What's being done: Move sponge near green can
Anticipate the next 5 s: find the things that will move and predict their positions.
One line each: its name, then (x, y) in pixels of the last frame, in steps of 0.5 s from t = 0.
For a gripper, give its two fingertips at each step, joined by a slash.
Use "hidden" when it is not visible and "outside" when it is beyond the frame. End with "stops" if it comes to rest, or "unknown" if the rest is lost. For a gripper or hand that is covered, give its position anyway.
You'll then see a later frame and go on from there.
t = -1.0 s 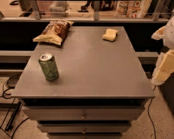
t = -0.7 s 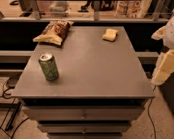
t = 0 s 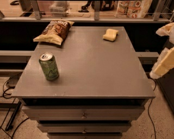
robot gripper: (152, 76)/(157, 33) (146, 66)/(156, 27) (140, 56)/(154, 22) (128, 47)/(148, 19) (114, 38)/(136, 17) (108, 34)/(129, 16) (106, 33)/(127, 16) (103, 33)/(122, 19) (99, 34)/(117, 24) (99, 35)/(116, 26) (99, 37)/(115, 29)

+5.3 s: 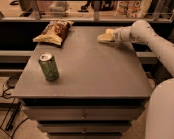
yellow sponge: (110, 35) (108, 34) (104, 32) (100, 26) (98, 21) (97, 23) (91, 29) (81, 44) (75, 55) (72, 62) (71, 64)
robot gripper: (99, 38)/(114, 30) (102, 36)/(109, 30) (101, 33)/(105, 28) (97, 27)/(101, 22) (94, 22)/(99, 17) (93, 24)/(97, 19) (88, 31)/(92, 25) (79, 46)/(82, 39) (73, 58)/(76, 50) (71, 65)/(74, 57) (68, 70)/(73, 59)

